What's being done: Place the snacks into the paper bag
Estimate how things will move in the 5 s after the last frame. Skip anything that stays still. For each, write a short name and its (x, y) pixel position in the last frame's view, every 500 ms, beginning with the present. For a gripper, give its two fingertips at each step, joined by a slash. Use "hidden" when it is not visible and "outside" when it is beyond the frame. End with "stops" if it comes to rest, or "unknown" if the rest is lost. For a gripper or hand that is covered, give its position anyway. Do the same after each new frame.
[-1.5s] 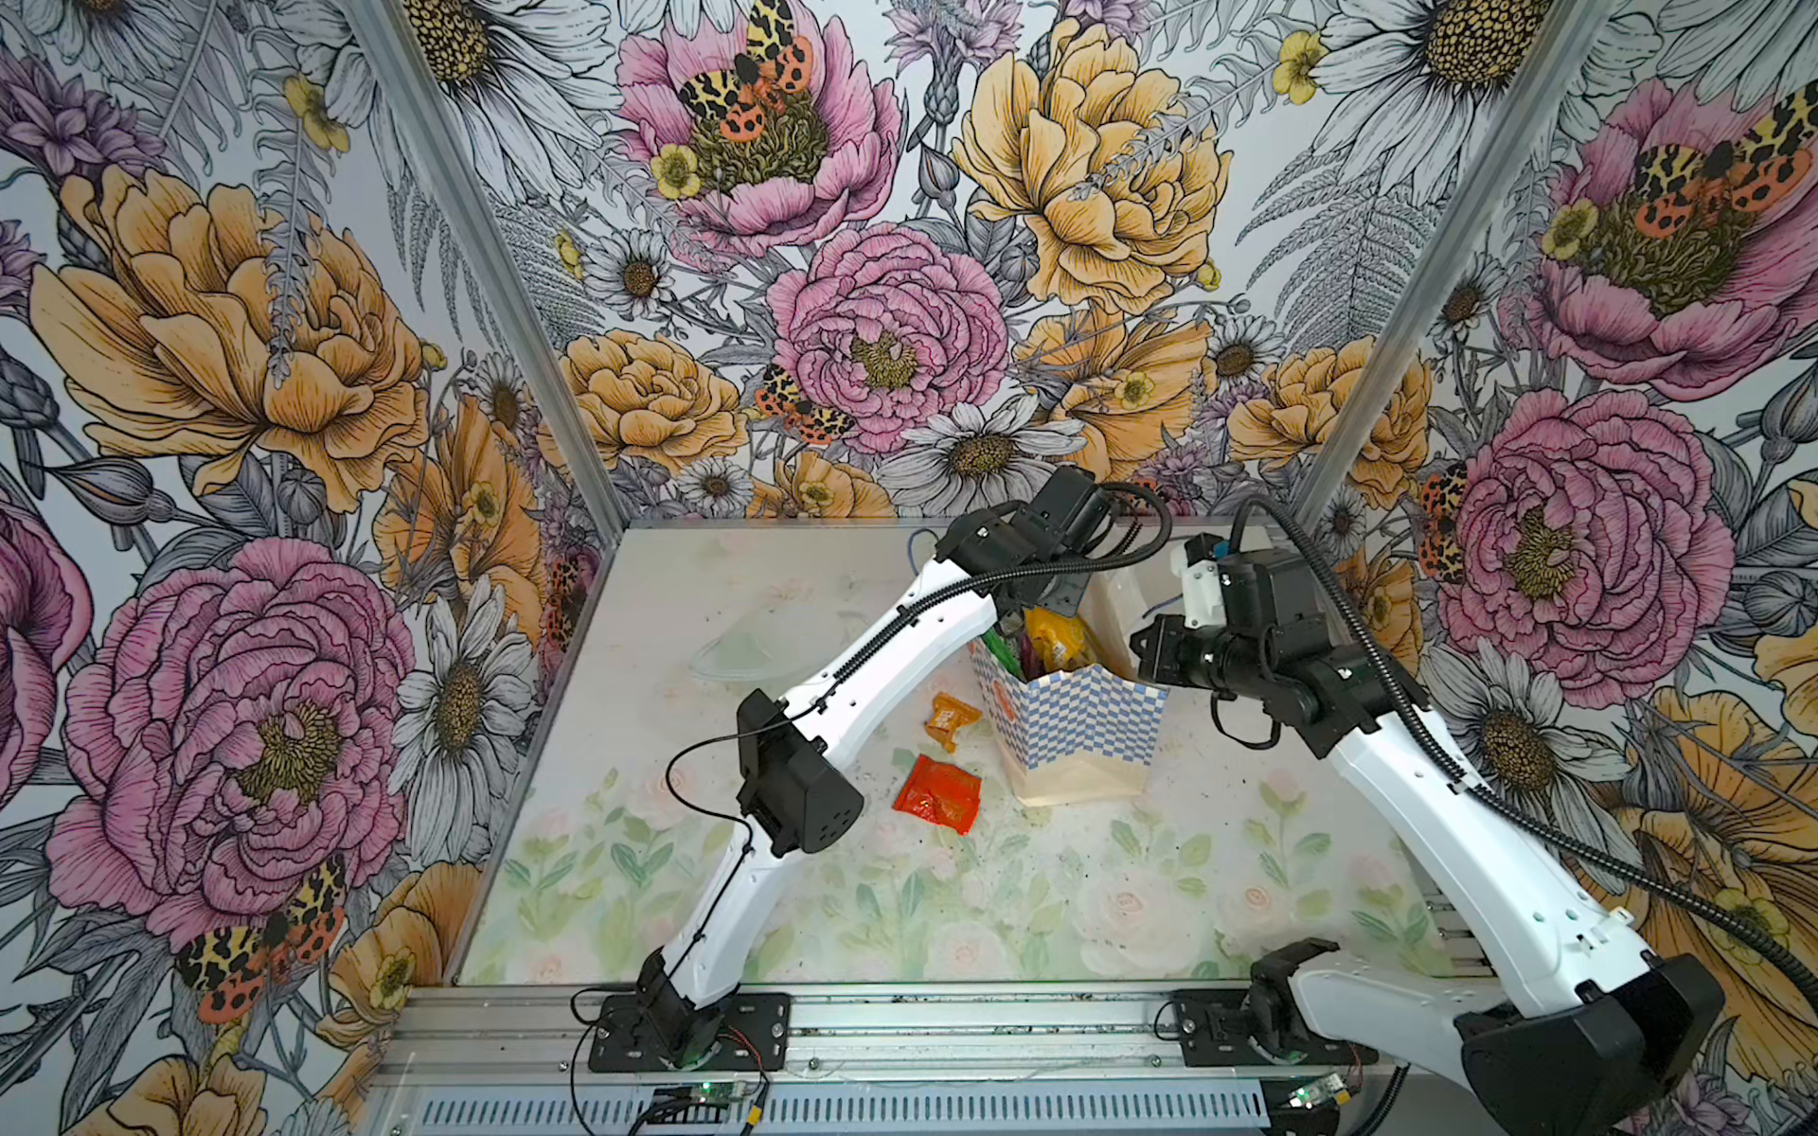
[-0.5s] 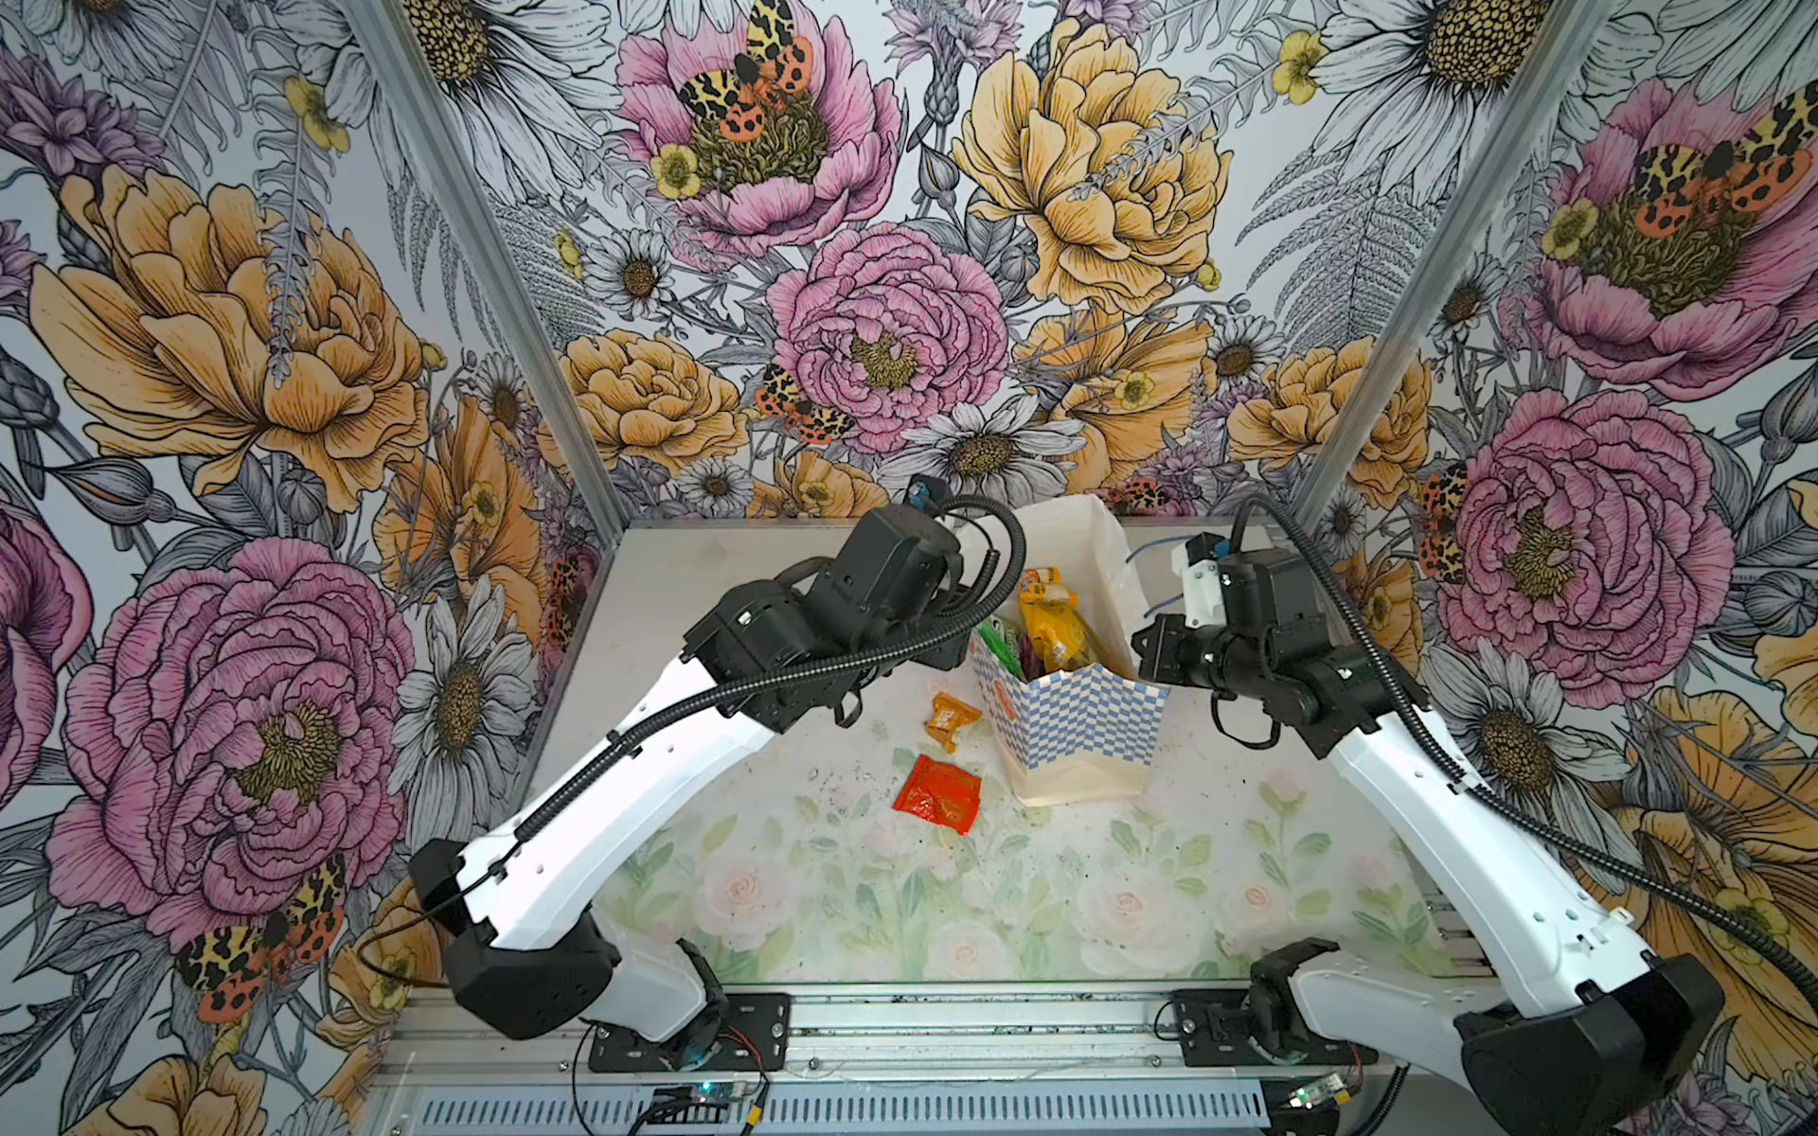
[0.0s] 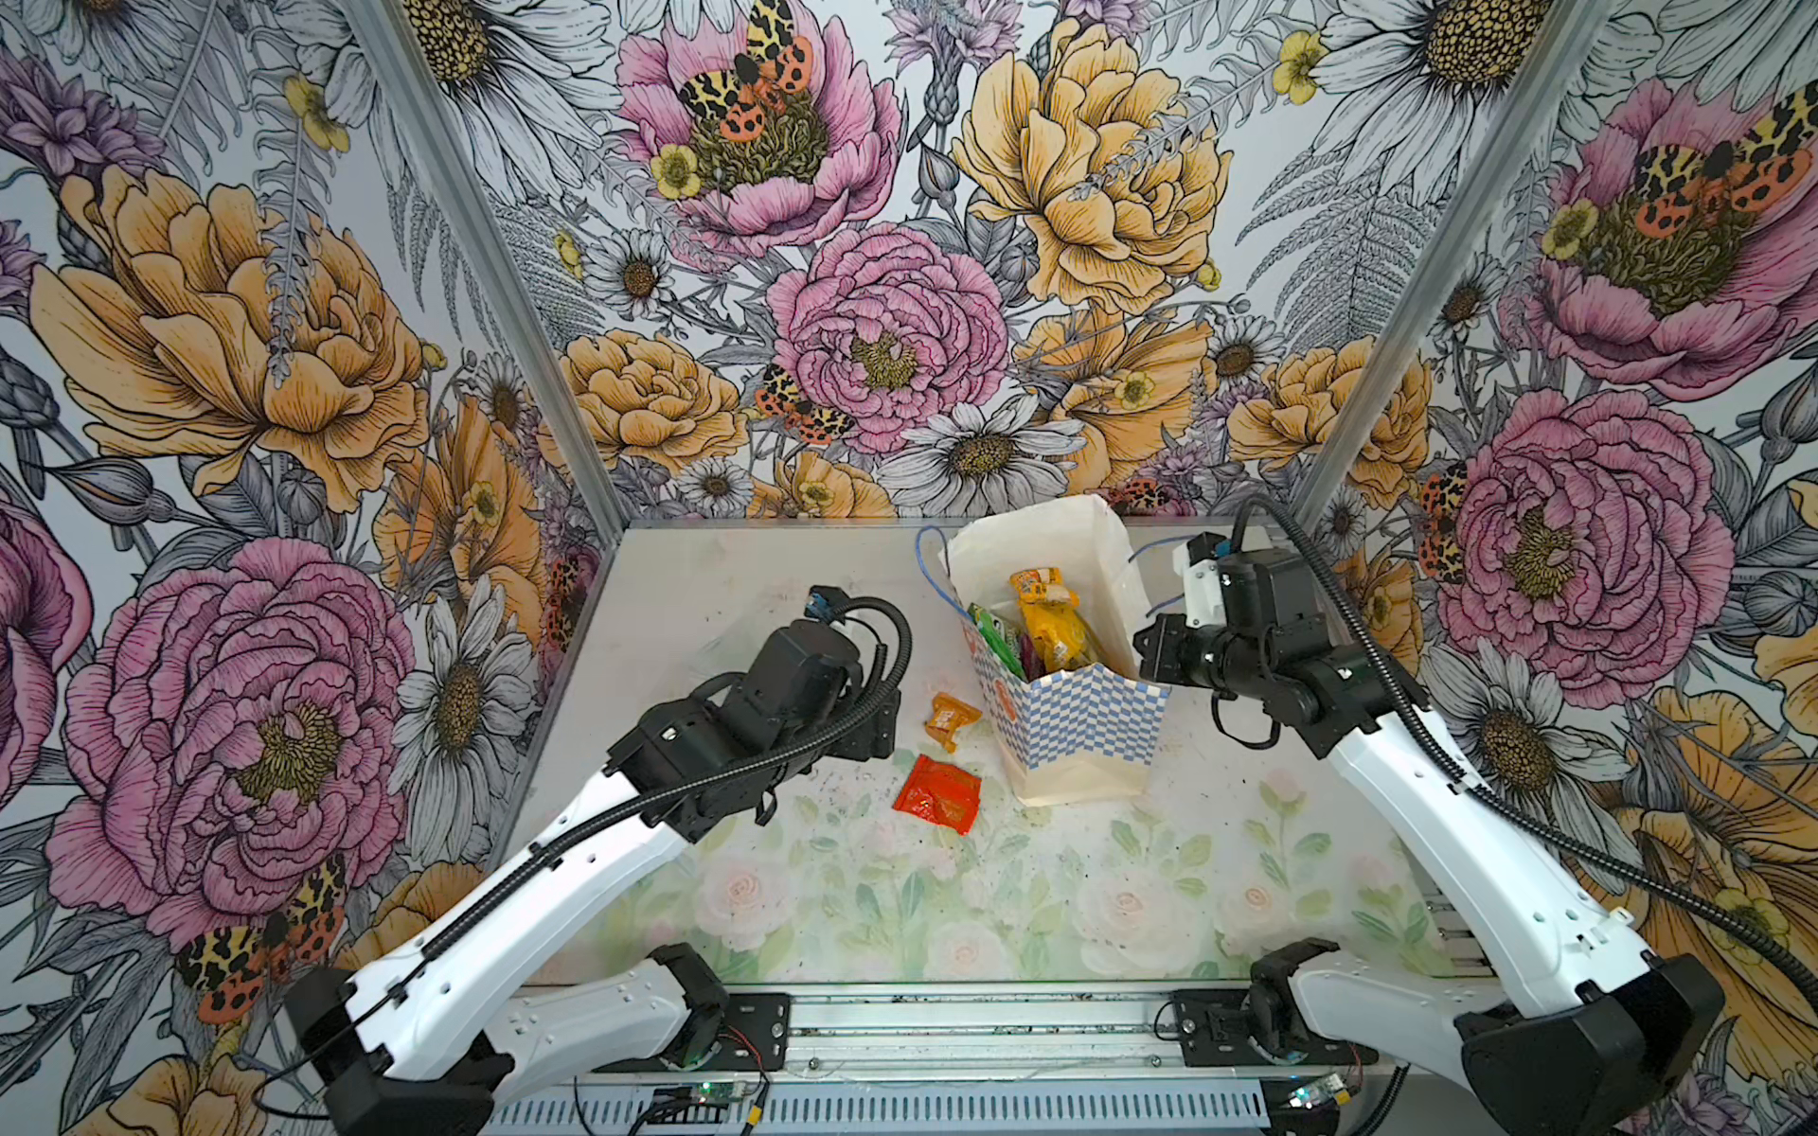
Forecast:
red snack packet: (937, 792) (937, 792) (937, 792) (937, 786) (937, 785) (936, 783) (940, 772) hidden hidden (1057, 537) (1081, 525)
robot's left gripper: (828, 689)/(898, 700) (907, 781)/(970, 816) (934, 798)/(981, 845) (946, 796)/(971, 829) (942, 810)/(949, 818) (940, 804)/(941, 806) (937, 786)/(938, 787) (949, 741)/(950, 742) (979, 642)/(981, 643) (1049, 562)/(1051, 563) (1062, 565)/(1064, 565)

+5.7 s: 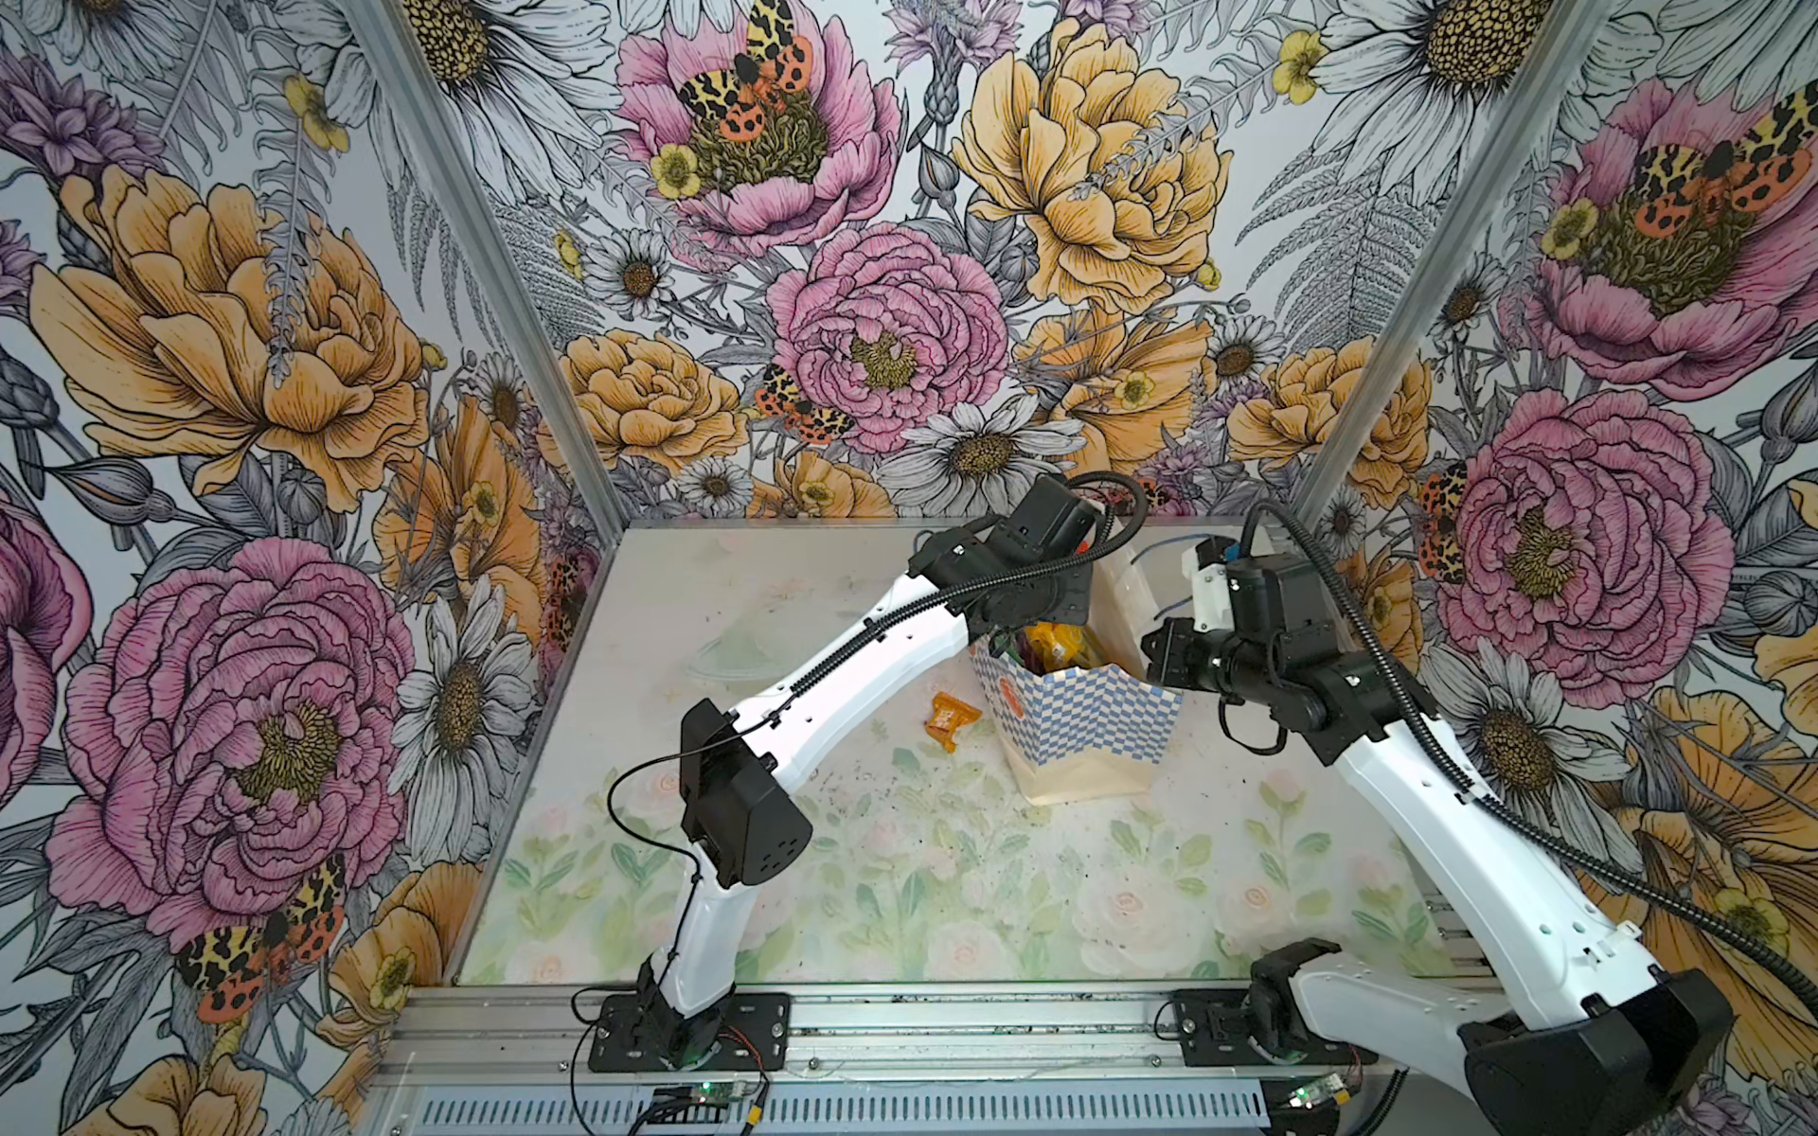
red snack packet: (1102, 528) (1102, 545) (1104, 623) stops
robot's left gripper: (1064, 589)/(1065, 589) (1064, 602)/(1065, 602) (1055, 605)/(1072, 607) (1053, 598)/(1086, 602) (1029, 584)/(1090, 603) (883, 620)/(952, 638) (844, 691)/(914, 700) (878, 718)/(941, 724) (895, 730)/(950, 733) (936, 717)/(975, 722) (934, 722)/(956, 725)

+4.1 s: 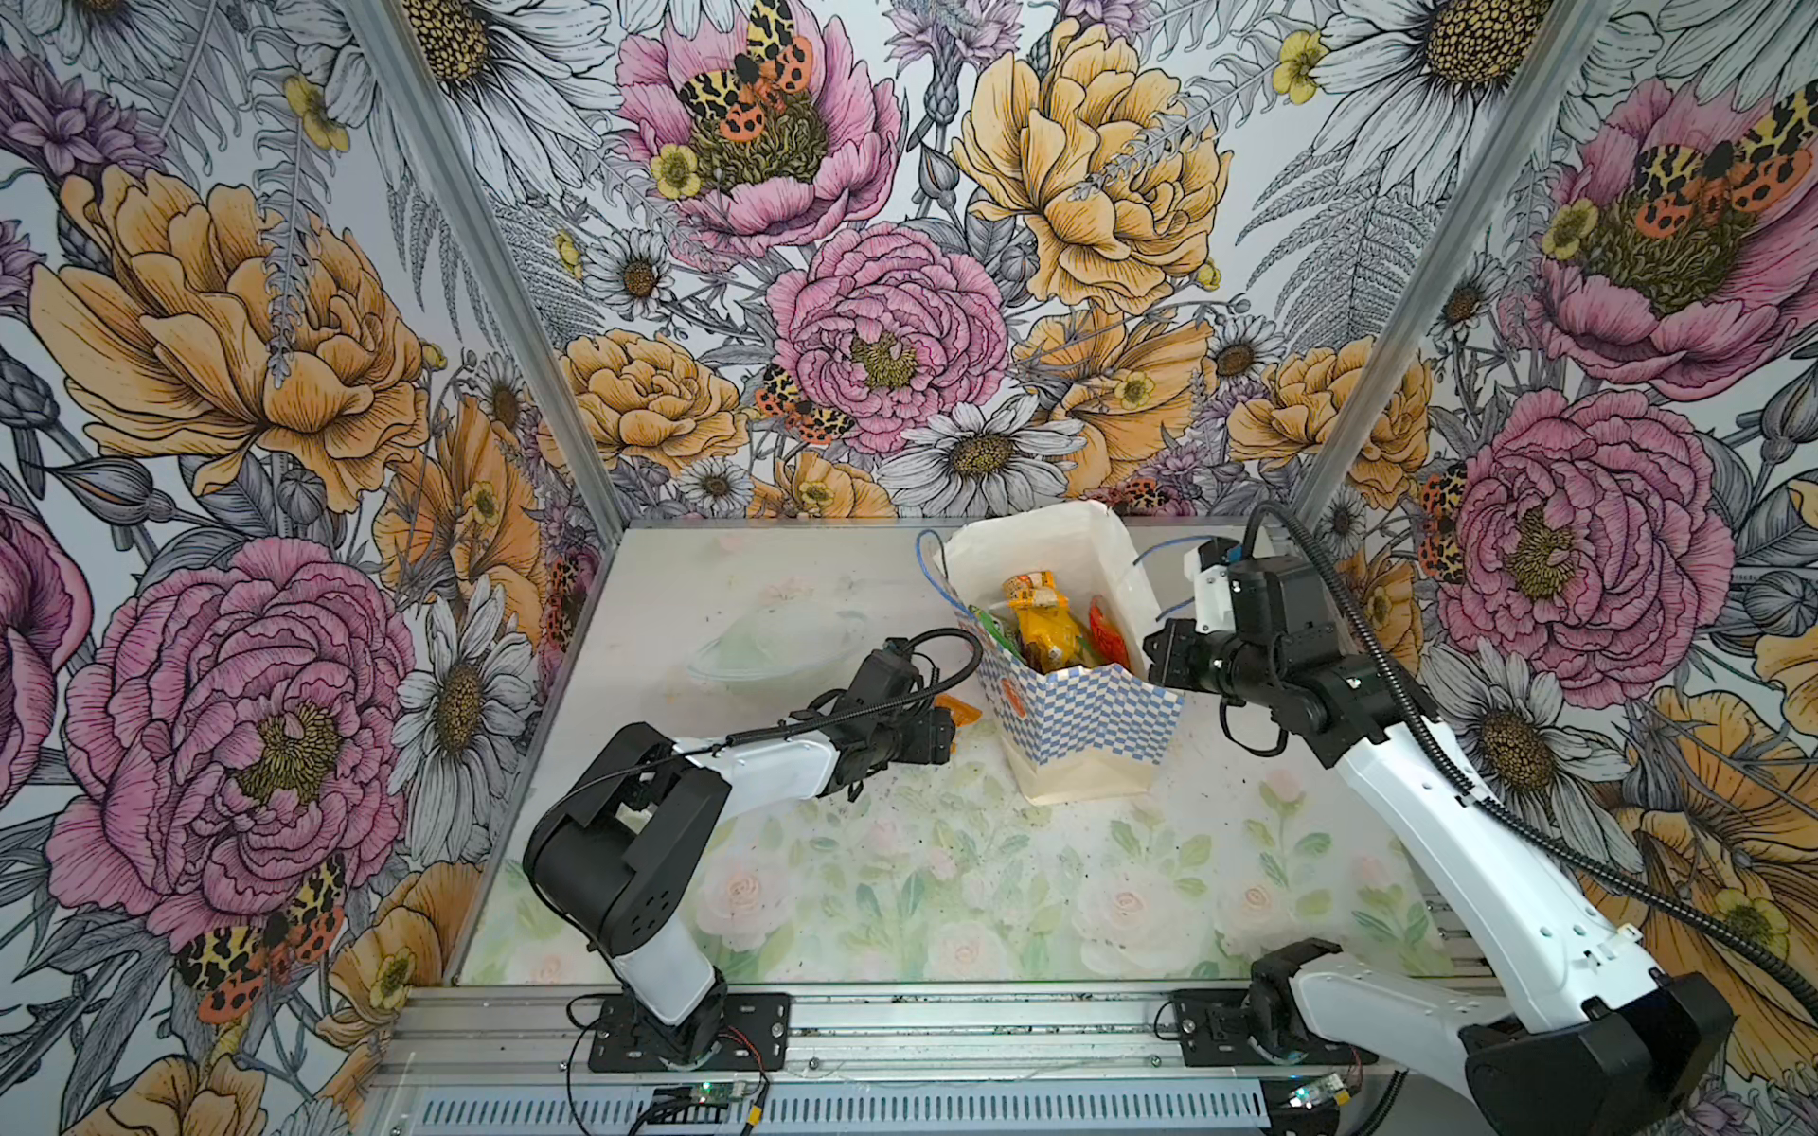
small orange snack packet: (949, 721) hidden hidden hidden (866, 701) (855, 617) (988, 559) (1034, 559) hidden hidden hidden
robot's left gripper: (900, 727)/(954, 731) (939, 717)/(974, 722) (933, 722)/(954, 724) (911, 735)/(932, 737) (871, 723)/(892, 722) (819, 621)/(844, 619) (963, 571)/(991, 575) (1038, 576)/(1066, 581) (1064, 602)/(1090, 605) (1071, 628)/(1096, 631) (1064, 632)/(1106, 638)

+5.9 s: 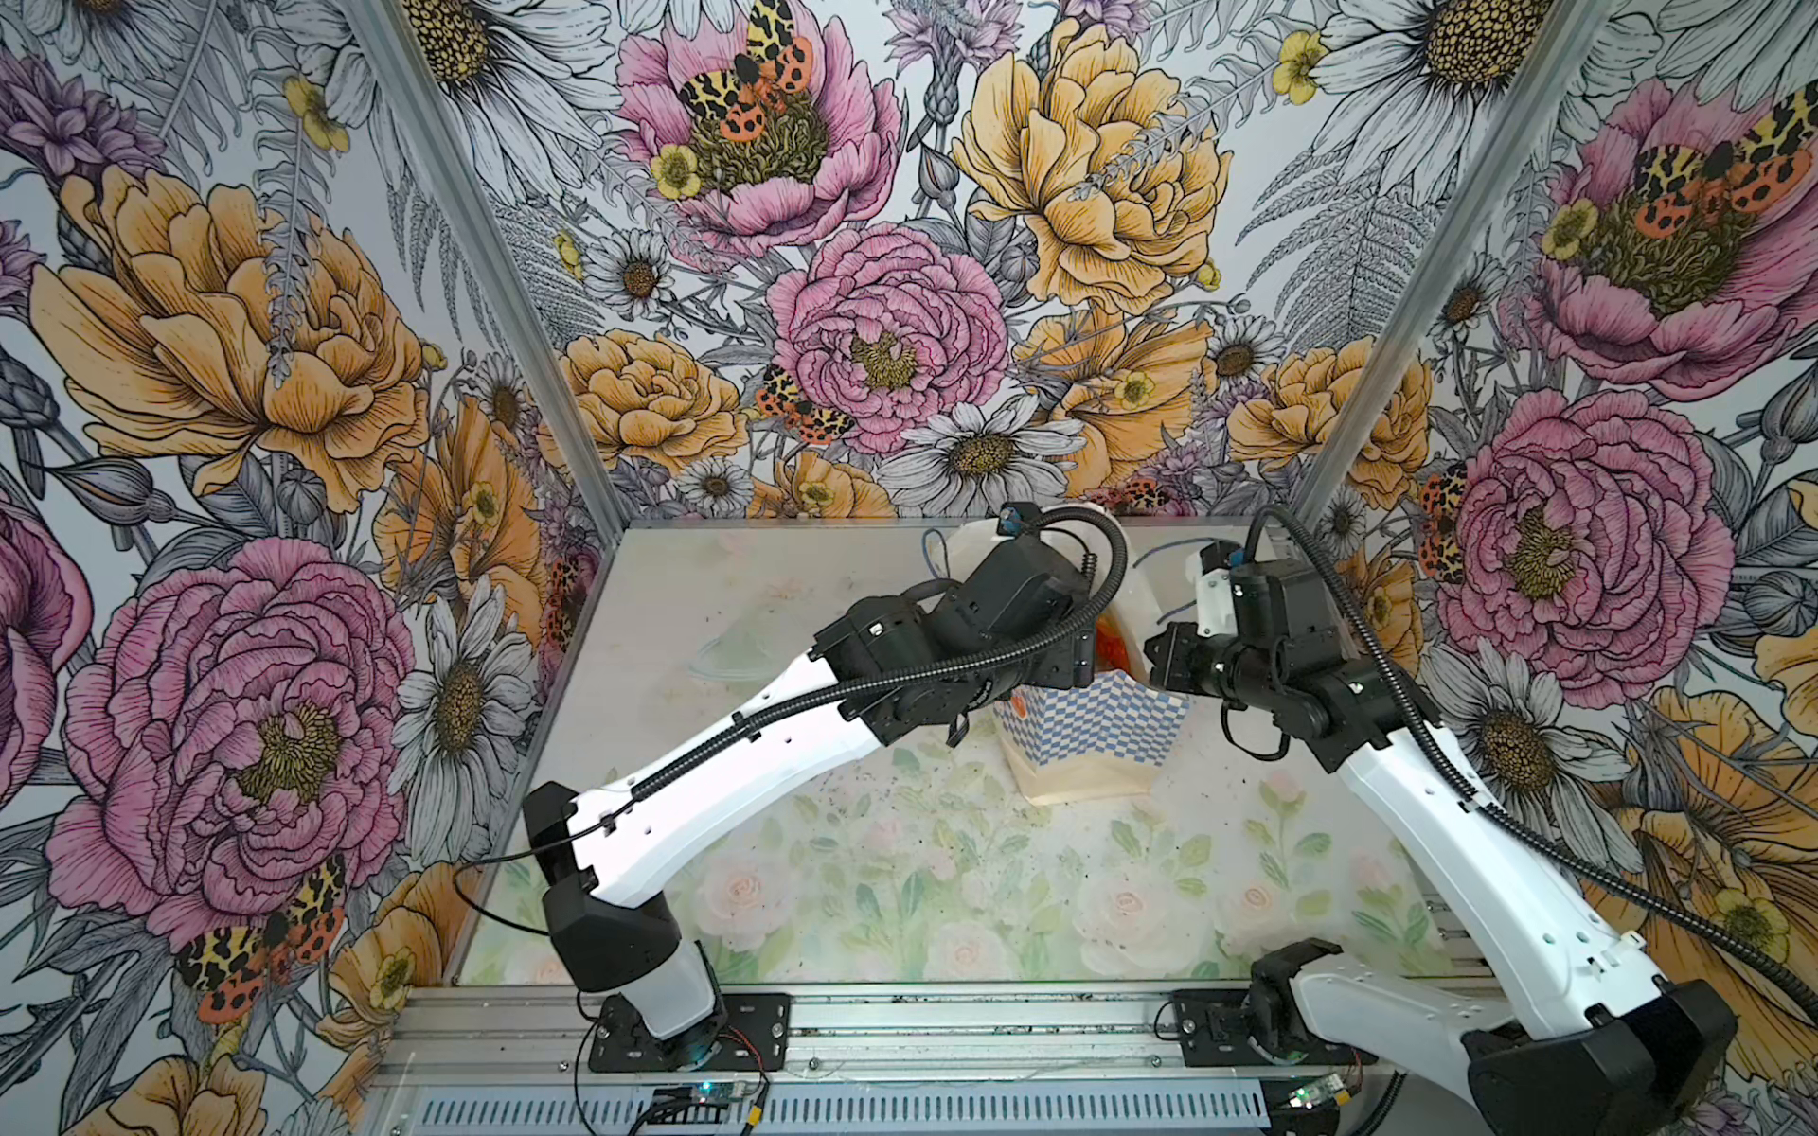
blue checkered paper bag: (1071, 656) (1071, 656) (1069, 654) (1059, 644) (991, 651) (972, 657) stops
red snack packet: (1108, 642) (1105, 636) (1105, 636) (1098, 629) (1022, 630) (999, 634) stops
large yellow snack bag: hidden (1048, 630) (1046, 630) (1041, 624) (976, 631) (958, 645) stops
green snack packet: hidden hidden hidden (1000, 650) (945, 662) (930, 680) (923, 682) (914, 672) stops
robot's left gripper: (1016, 622)/(1089, 629) (940, 628)/(1007, 614) (956, 624)/(1000, 616) (977, 604)/(978, 604) (952, 581)/(953, 581) (902, 629)/(903, 629) (910, 632)/(913, 631) (883, 635)/(939, 626) (741, 670)/(815, 656) (658, 724)/(736, 691) (673, 679)/(747, 667)
robot's right gripper: (1148, 646)/(1149, 646) (1146, 647)/(1147, 647) (1142, 647)/(1144, 647) (1124, 629)/(1126, 629) (1051, 610)/(1053, 610) (1005, 620)/(1006, 620) (1031, 582)/(1081, 585) (1112, 578)/(1180, 577) (1187, 647)/(1262, 649) (1212, 688)/(1298, 704) (1209, 691)/(1288, 703)

